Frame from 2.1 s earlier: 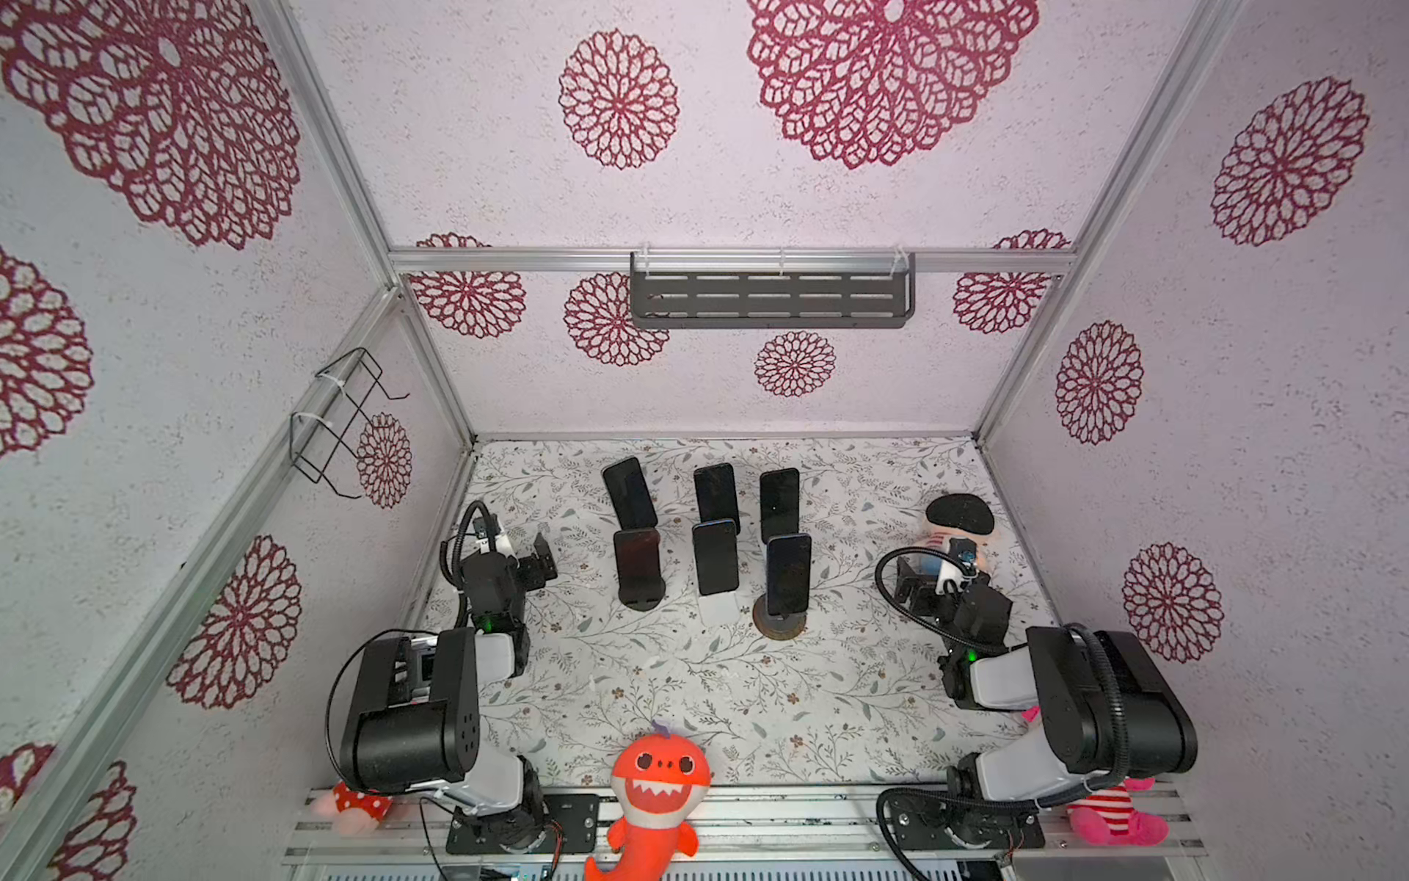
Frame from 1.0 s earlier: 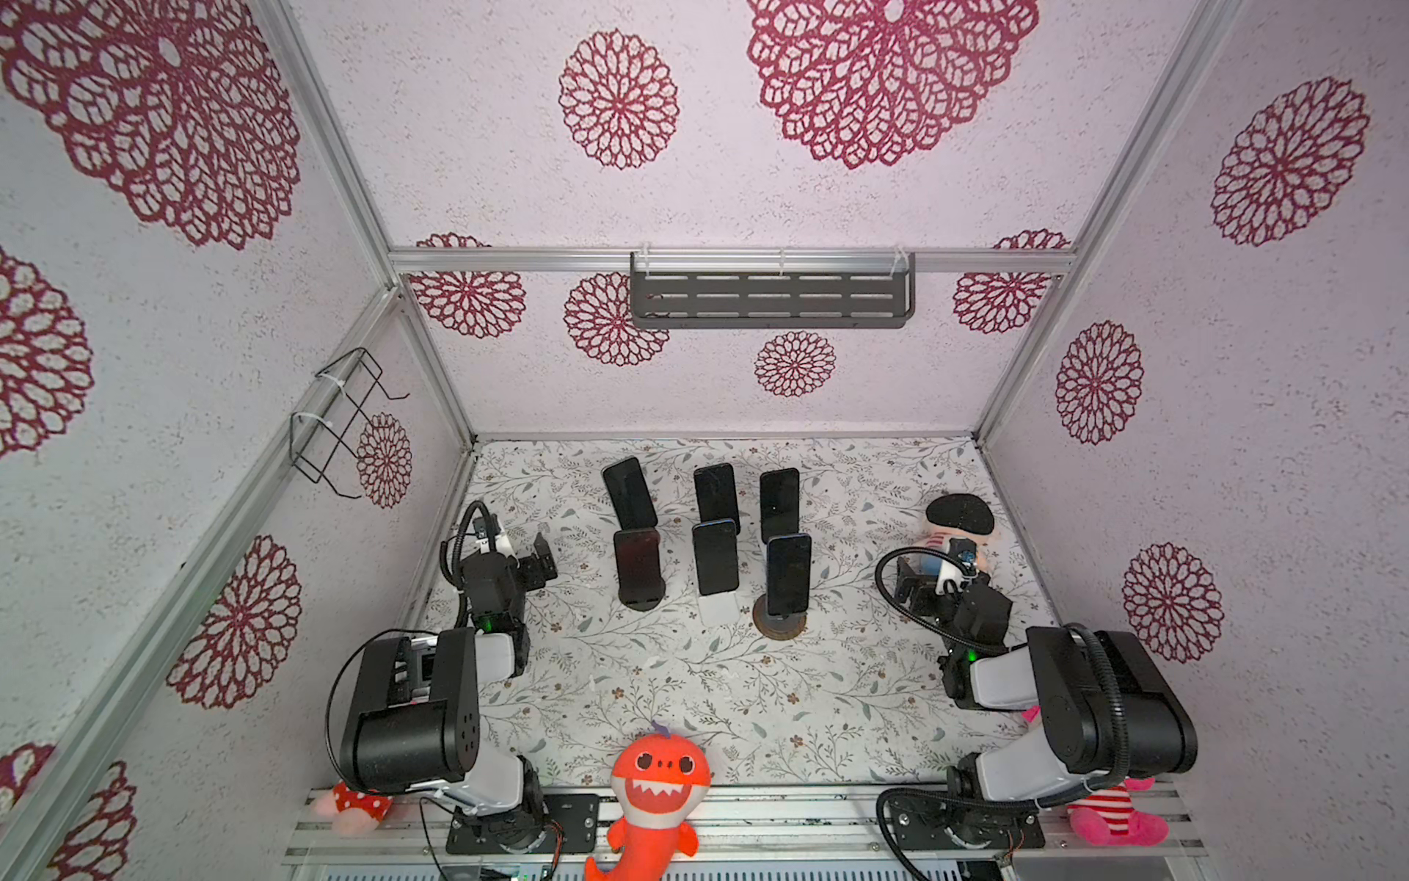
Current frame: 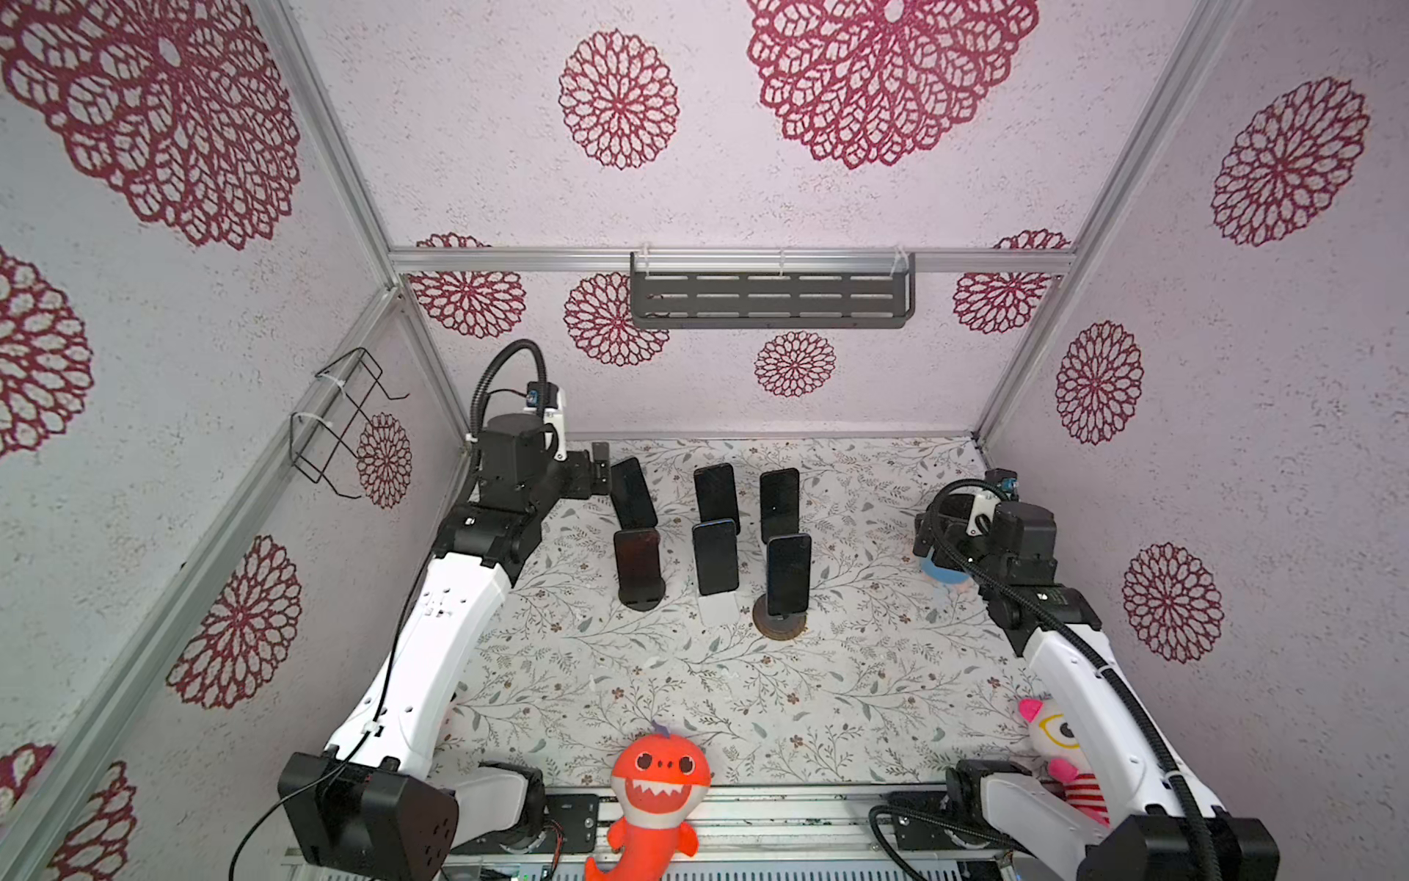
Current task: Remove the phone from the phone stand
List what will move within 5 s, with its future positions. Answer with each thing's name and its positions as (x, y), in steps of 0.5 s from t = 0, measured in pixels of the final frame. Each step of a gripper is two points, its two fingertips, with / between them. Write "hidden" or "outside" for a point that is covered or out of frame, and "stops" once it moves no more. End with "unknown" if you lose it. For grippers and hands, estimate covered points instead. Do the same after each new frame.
black smartphone: (630, 493) (630, 493) (630, 493) (630, 493) (630, 493) (631, 492) (632, 491) (632, 471) (682, 481) (727, 509) (728, 517)
robot's left gripper: (542, 445)/(605, 448) (570, 457)/(625, 443) (562, 452)/(602, 441) (600, 459)/(626, 455) (612, 461)/(627, 460) (617, 469)/(625, 468) (618, 470)/(622, 469) (607, 443)/(611, 442) (654, 441)/(658, 439) (712, 487)/(715, 485) (710, 489)/(714, 487)
robot's right gripper: (916, 519)/(973, 532) (894, 556)/(952, 569) (891, 565)/(948, 577) (889, 566)/(946, 577) (886, 576)/(942, 585) (884, 581)/(940, 590) (884, 582)/(940, 590) (880, 559)/(933, 563) (826, 516)/(867, 505) (739, 526)/(777, 498) (710, 533)/(742, 506)

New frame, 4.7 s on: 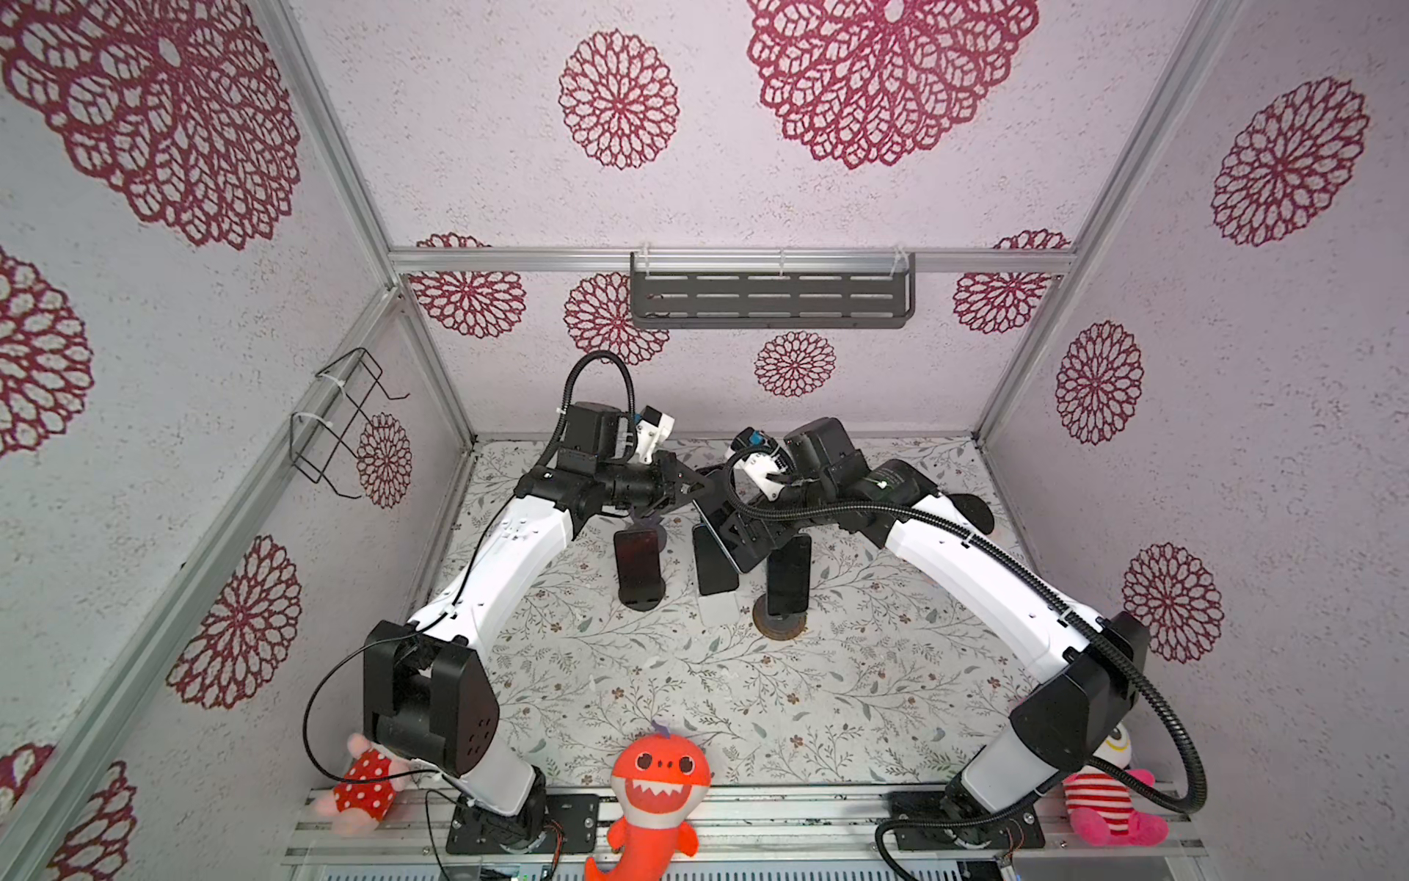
black smartphone: (729, 518) (727, 516) (726, 515) (726, 515) (726, 515) (744, 506) (810, 480) (883, 472) (897, 506) (882, 514) (875, 515)
robot's left gripper: (710, 489)/(714, 487) (708, 490)/(712, 487) (705, 489)/(708, 486) (704, 487)/(707, 485) (704, 483)/(708, 481) (702, 482)/(711, 475) (670, 469)/(685, 454) (612, 478)/(635, 466) (597, 501)/(626, 490) (594, 509)/(623, 500) (593, 516)/(624, 507)
robot's right gripper: (722, 533)/(757, 503) (707, 533)/(737, 508) (701, 531)/(733, 507) (701, 528)/(732, 506) (703, 538)/(740, 516) (702, 538)/(735, 518) (727, 519)/(762, 504) (870, 483)/(914, 484) (879, 522)/(919, 524) (864, 526)/(900, 527) (857, 520)/(896, 521)

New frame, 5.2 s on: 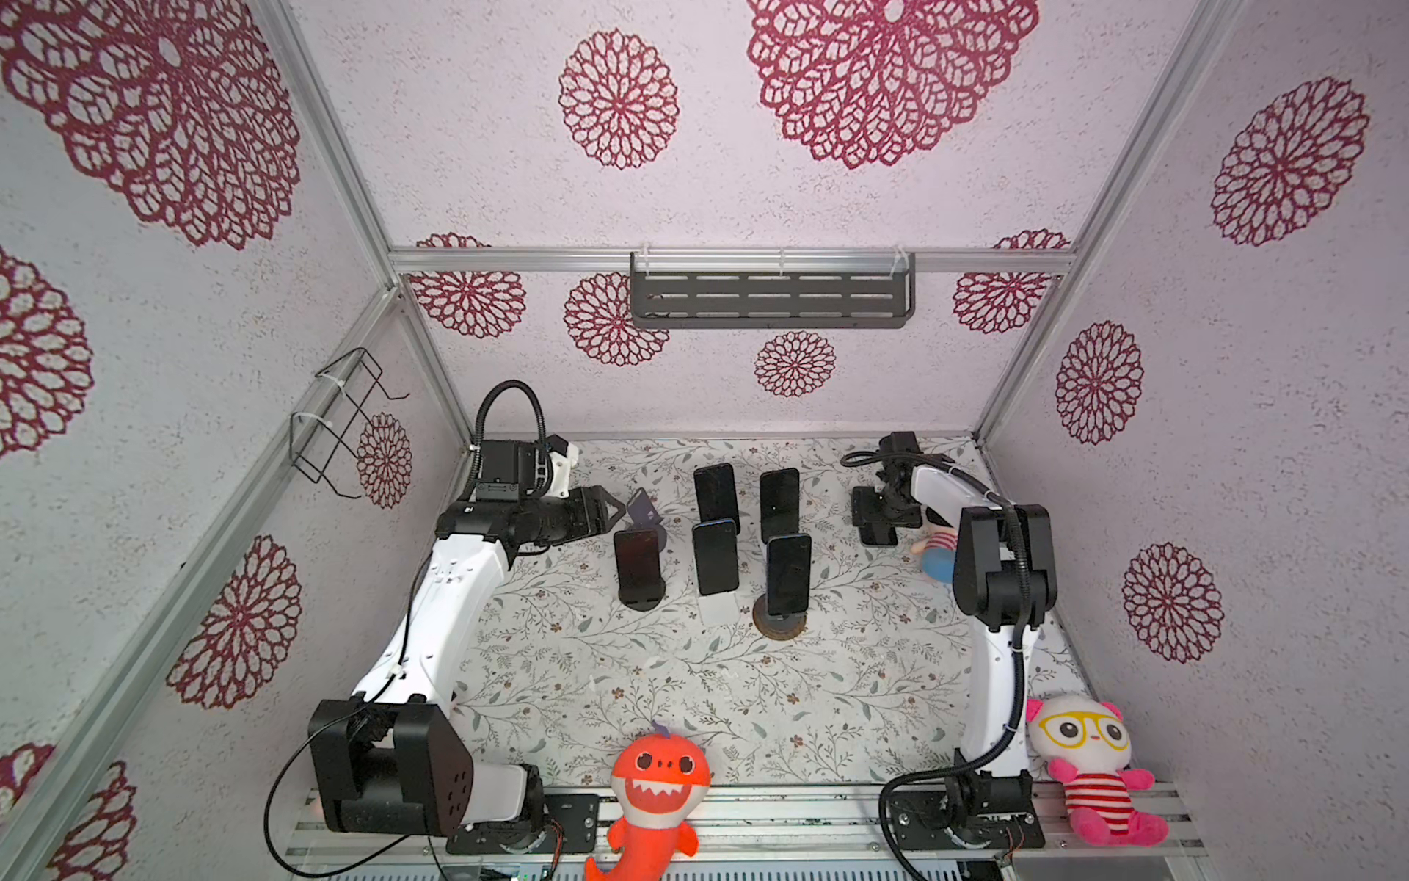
black smartphone: (638, 564) (638, 564) (638, 564) (638, 564) (638, 564) (638, 564) (643, 559) (645, 557) (636, 537) (624, 505) (672, 508)
robot's left gripper: (594, 518)/(625, 510) (595, 519)/(627, 511) (590, 506)/(629, 510) (600, 523)/(632, 526) (610, 526)/(639, 527) (628, 534)/(648, 537) (634, 538)/(644, 539) (635, 538)/(639, 538) (628, 531)/(632, 531) (602, 489)/(607, 488) (661, 496)/(665, 494)
robot's right gripper: (856, 520)/(897, 521) (855, 519)/(900, 521) (870, 501)/(921, 503) (871, 529)/(917, 534) (874, 538)/(919, 539) (882, 547)/(931, 546) (887, 553)/(938, 553) (887, 555)/(937, 556) (889, 551)/(937, 552) (858, 515)/(901, 508) (753, 497)/(790, 475)

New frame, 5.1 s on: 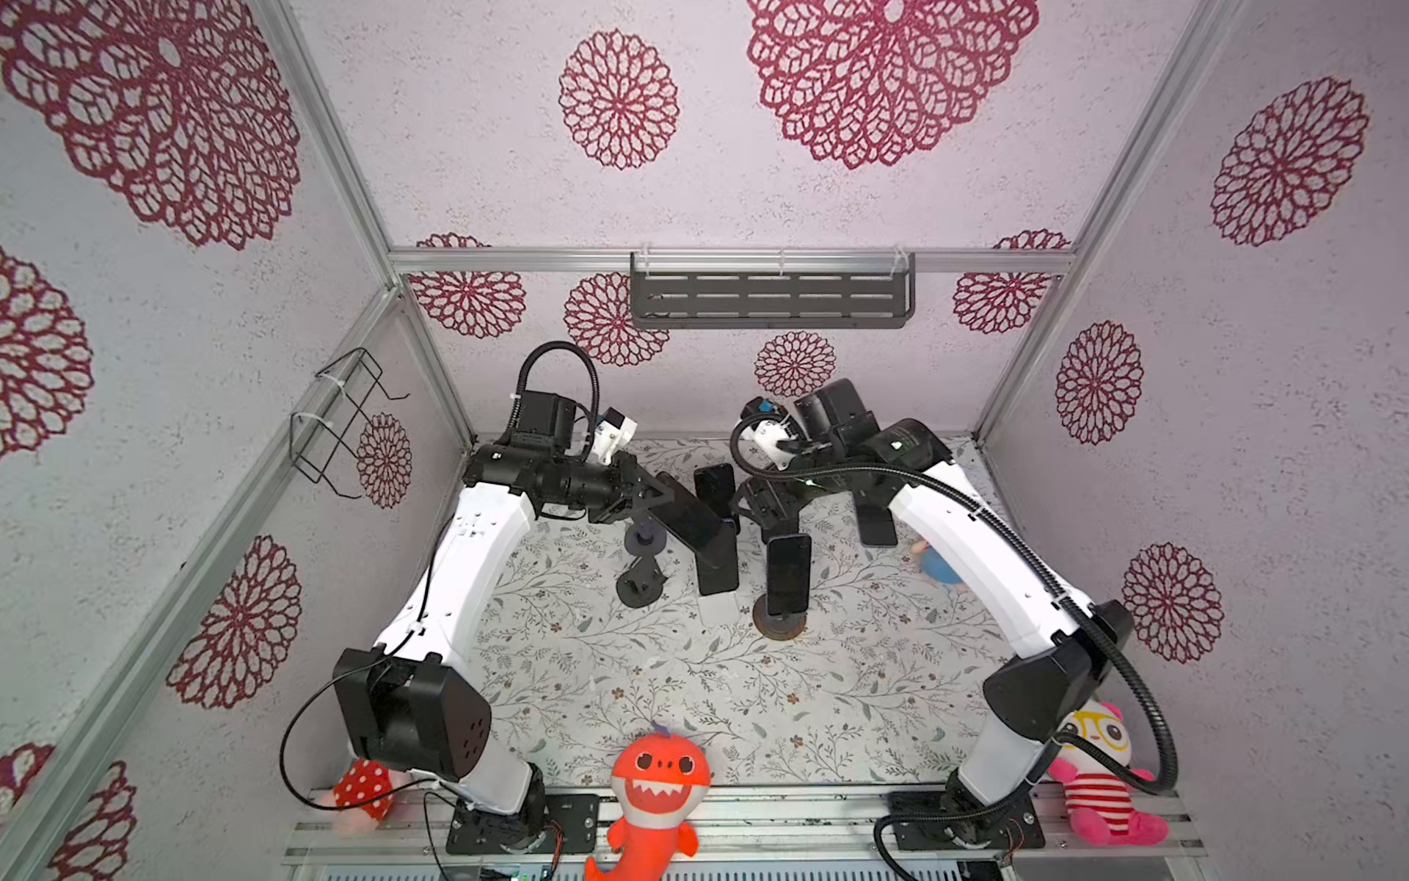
black smartphone: (685, 511) (696, 520) (696, 520) (696, 520) (700, 516) (729, 489) (865, 509) (909, 588) (903, 590) (894, 579) (892, 576)
robot's left gripper: (670, 499)/(673, 496) (683, 504)/(686, 501) (685, 501)/(688, 498) (685, 501)/(688, 498) (680, 505)/(691, 492) (654, 496)/(669, 480) (652, 491)/(670, 483) (645, 491)/(665, 486) (645, 514)/(667, 511) stops
robot's right gripper: (733, 507)/(770, 479) (694, 546)/(722, 507) (685, 545)/(708, 511) (683, 545)/(705, 514) (683, 539)/(707, 510) (711, 503)/(742, 478) (835, 514)/(876, 501) (883, 589)/(925, 584) (877, 595)/(916, 595) (869, 582)/(905, 583) (867, 578)/(904, 579)

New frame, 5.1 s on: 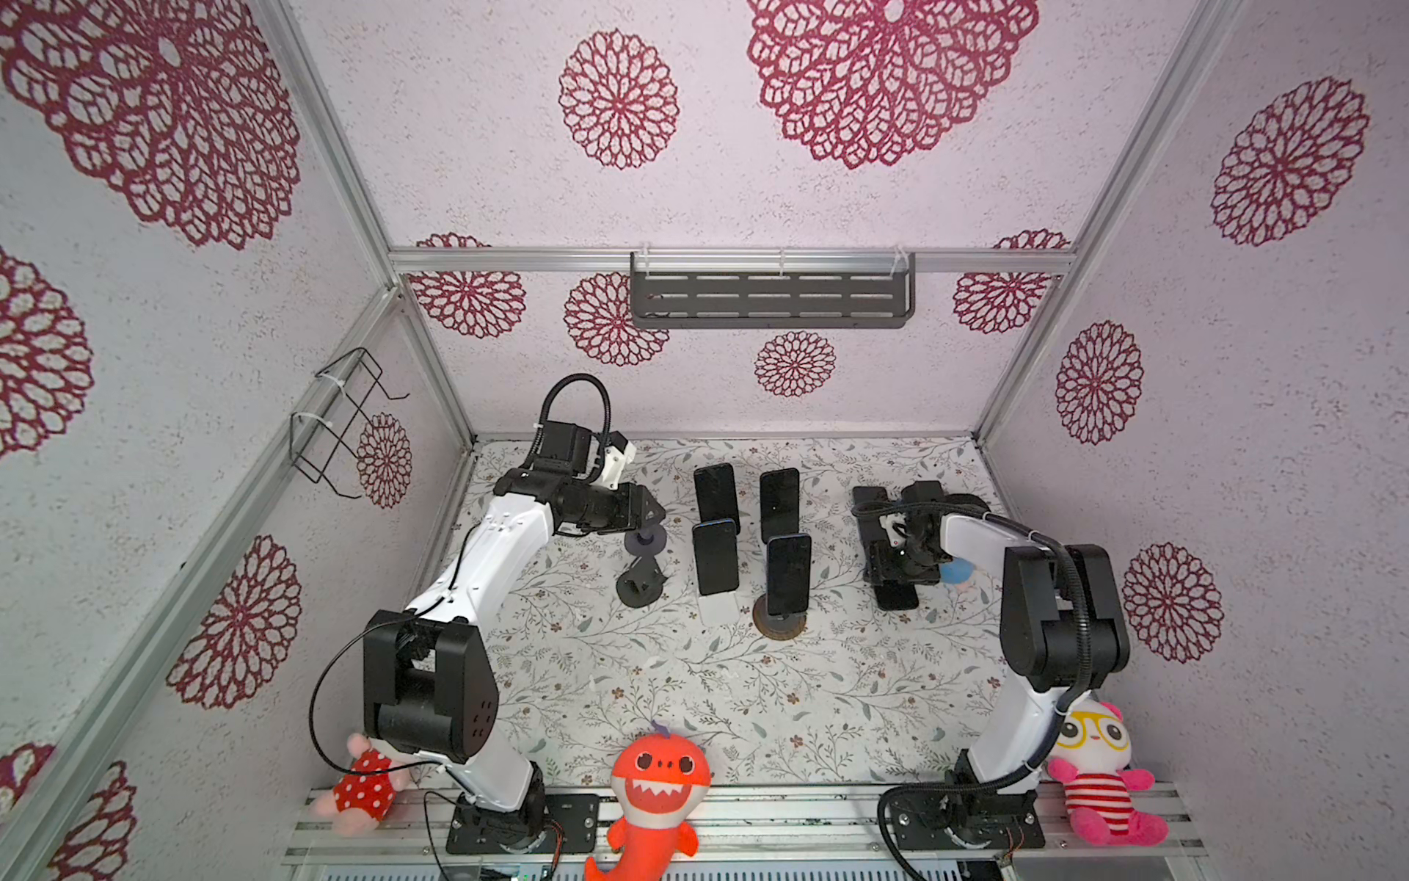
robot's left gripper: (641, 518)/(664, 515) (641, 519)/(664, 516) (640, 518)/(664, 516) (640, 518)/(664, 516) (640, 518)/(664, 516) (640, 518)/(664, 516) (639, 519)/(664, 516) (641, 519)/(667, 517) (657, 515)/(684, 521) (690, 504)/(717, 518) (696, 514)/(720, 527)
robot's right gripper: (867, 578)/(904, 579) (867, 576)/(903, 577) (867, 576)/(903, 576) (864, 575)/(905, 575) (866, 575)/(905, 575) (872, 585)/(909, 585) (868, 585)/(912, 586) (873, 559)/(922, 562) (877, 539)/(929, 545) (877, 551)/(929, 557) (879, 556)/(931, 561)

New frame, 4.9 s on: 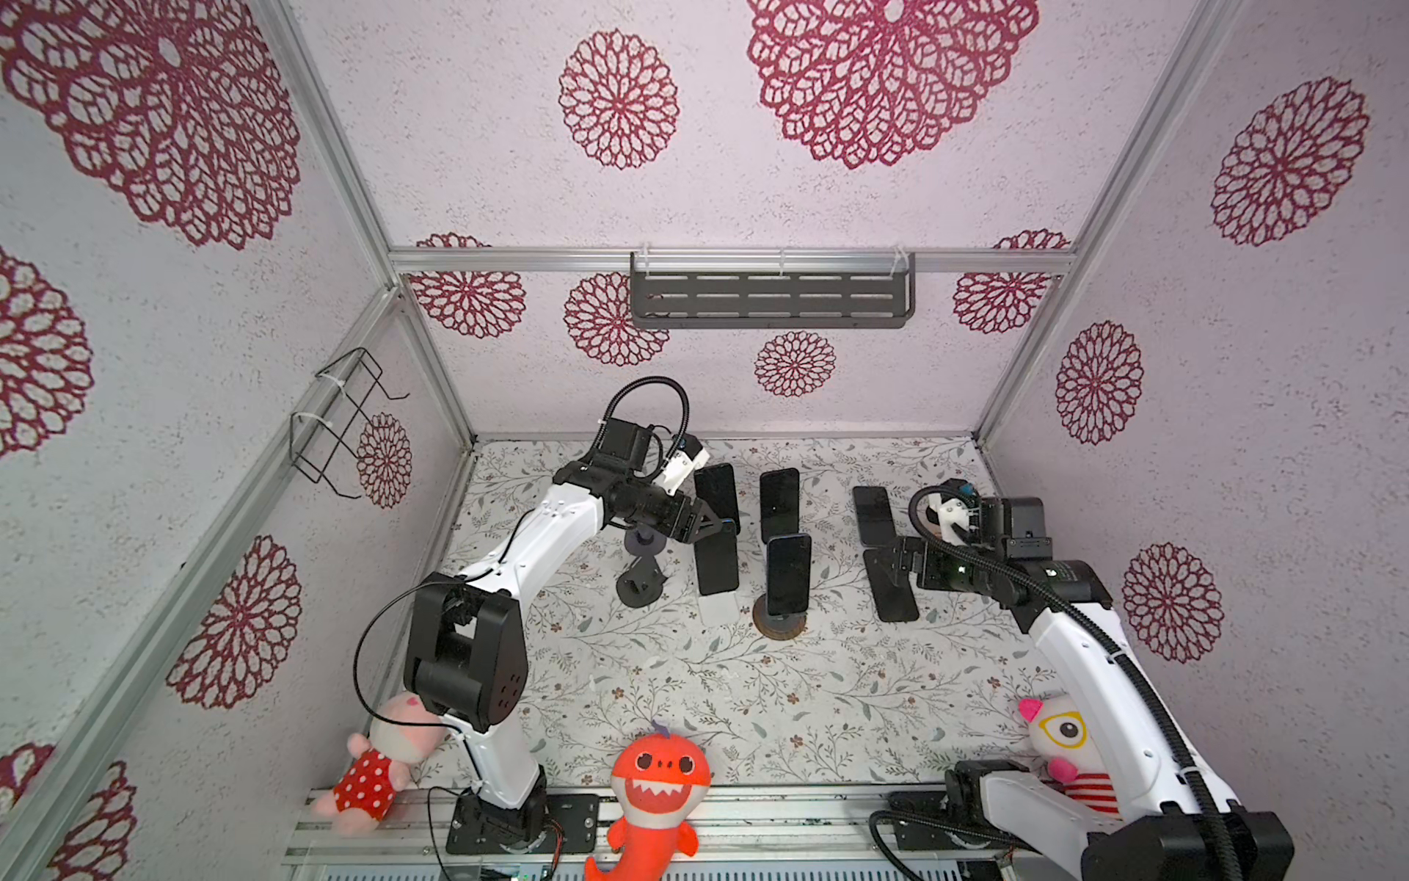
blue-edged black smartphone: (715, 557) (715, 557) (718, 557) (720, 553) (718, 551) (711, 524) stops
robot's left gripper: (695, 513)/(721, 527) (702, 522)/(720, 532) (707, 529)/(715, 533) (708, 531)/(712, 533) (706, 528)/(709, 530) (692, 501)/(696, 503) (692, 501)/(695, 499) (682, 508)/(684, 506) stops
robot's right gripper: (879, 556)/(931, 561) (882, 557)/(935, 563) (883, 565)/(936, 571) (881, 567)/(932, 573) (880, 565)/(928, 570) (863, 533)/(908, 532) (771, 521)/(815, 501) (709, 551)/(749, 517) (690, 563)/(724, 530) (692, 558)/(722, 530) (685, 551)/(716, 524)

